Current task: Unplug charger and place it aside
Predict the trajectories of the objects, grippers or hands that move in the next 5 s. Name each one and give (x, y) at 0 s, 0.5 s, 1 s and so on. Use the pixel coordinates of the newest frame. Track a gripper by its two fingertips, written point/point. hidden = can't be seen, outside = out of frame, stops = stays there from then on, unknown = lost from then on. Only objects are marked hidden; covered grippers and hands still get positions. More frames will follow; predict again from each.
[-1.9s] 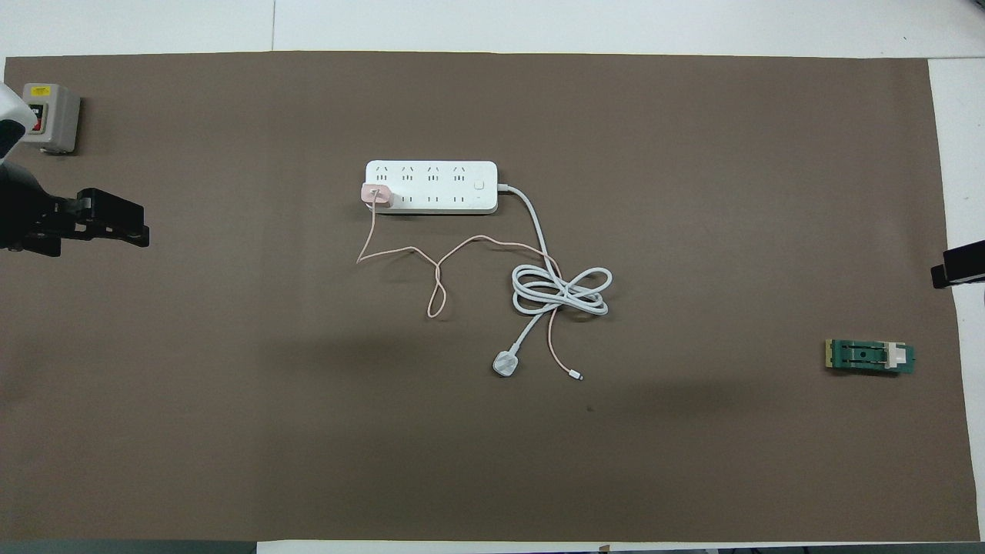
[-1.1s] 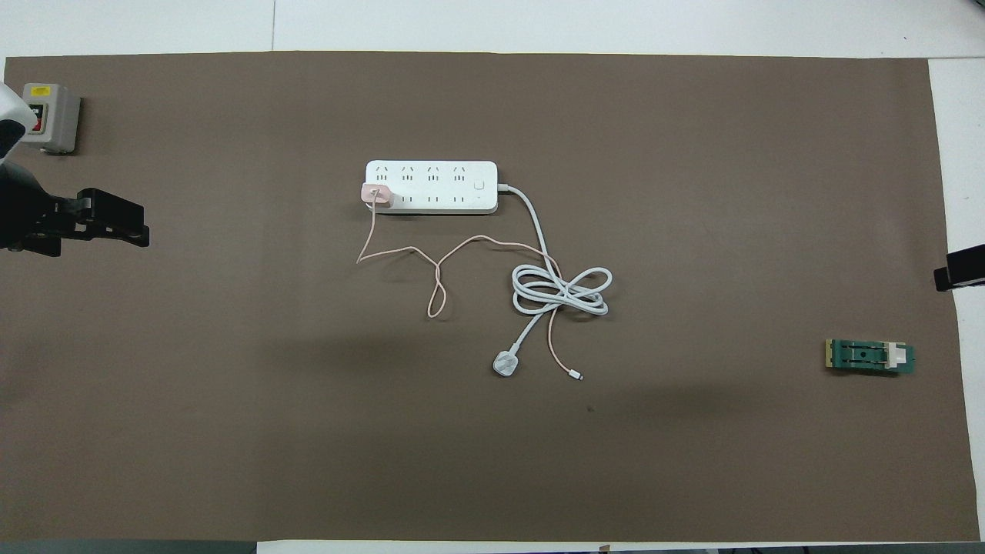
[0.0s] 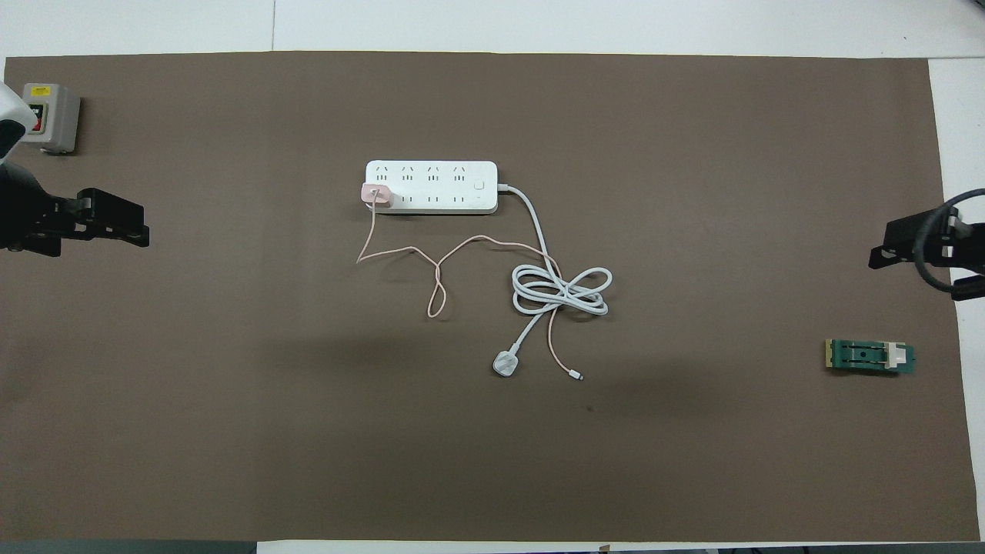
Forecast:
robot's left gripper: (139, 236)/(55, 246) (140, 236)/(56, 246) (197, 239)/(113, 247) (307, 197)/(256, 260) (369, 160)/(361, 225) (383, 147)/(382, 207) (362, 129)/(364, 189) (348, 123)/(350, 181) (358, 132)/(358, 188) (367, 151)/(366, 205) (378, 172)/(376, 221)
robot's right gripper: (898, 288)/(829, 249) (720, 267)/(683, 205) (612, 238)/(602, 173) (531, 225)/(529, 168) (502, 222)/(499, 169) (483, 215)/(479, 163) (474, 212)/(472, 161) stops

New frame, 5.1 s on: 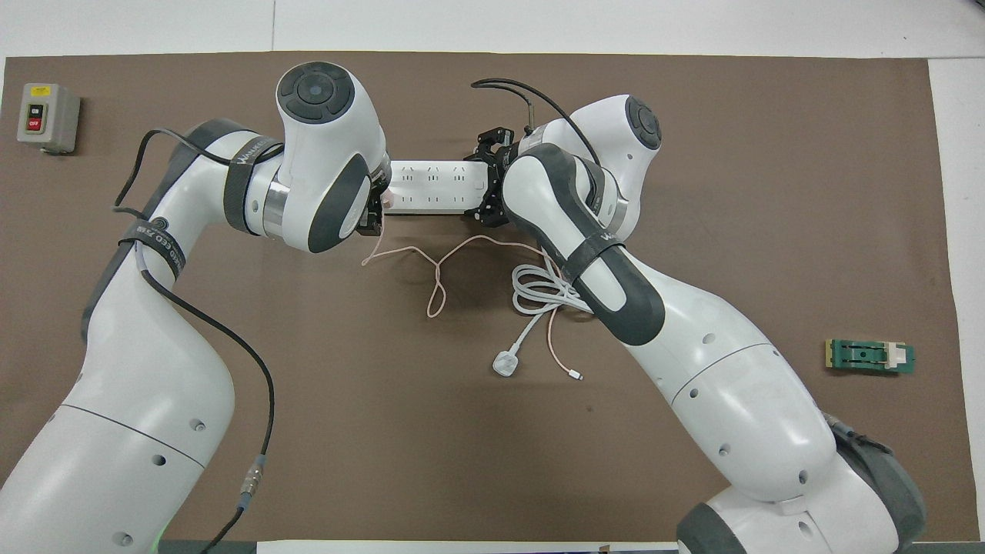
pink charger: (379, 195) (379, 195) (379, 195) (379, 195) (378, 195) (373, 197) (363, 209) (302, 223) (196, 265) (191, 323) (181, 338)
robot's left gripper: (378, 175)/(376, 221) (378, 185)/(377, 203) (378, 185)/(378, 203) (379, 185)/(377, 203) (379, 185)/(377, 203) (369, 187)/(365, 207) (368, 206)/(355, 222) (261, 229)/(240, 233) (162, 292)/(143, 291) (191, 322)/(174, 320) (156, 337)/(109, 336)
robot's right gripper: (470, 211)/(469, 164) (470, 211)/(469, 164) (470, 211)/(469, 164) (470, 211)/(469, 164) (470, 211)/(469, 164) (470, 211)/(469, 164) (470, 211)/(469, 163) (475, 197)/(475, 145) (560, 146)/(562, 83) (625, 158)/(615, 88) (724, 187)/(679, 130)

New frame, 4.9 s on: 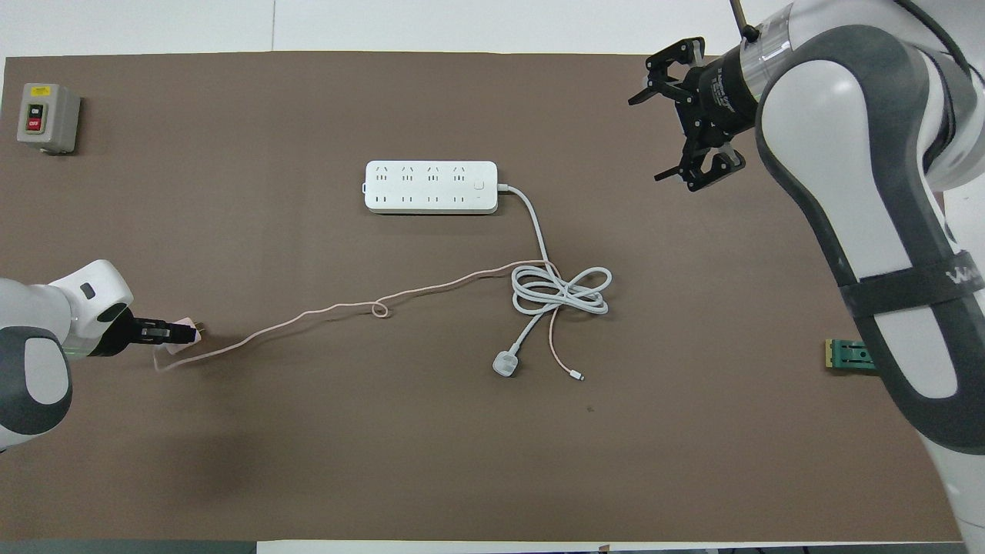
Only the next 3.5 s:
pink charger: (182, 334) (177, 357) stops
robot's left gripper: (168, 339)/(127, 338) (136, 291)/(78, 291) (150, 252)/(83, 263) (137, 278)/(58, 295) (146, 274)/(67, 291) (173, 267)/(94, 275) (172, 274)/(95, 271) (170, 275)/(94, 270)
robot's right gripper: (702, 184)/(664, 123) (843, 175)/(771, 152) (955, 201)/(867, 201) outside/(908, 242) outside/(904, 266) outside/(899, 263) outside/(899, 263) outside/(906, 260)

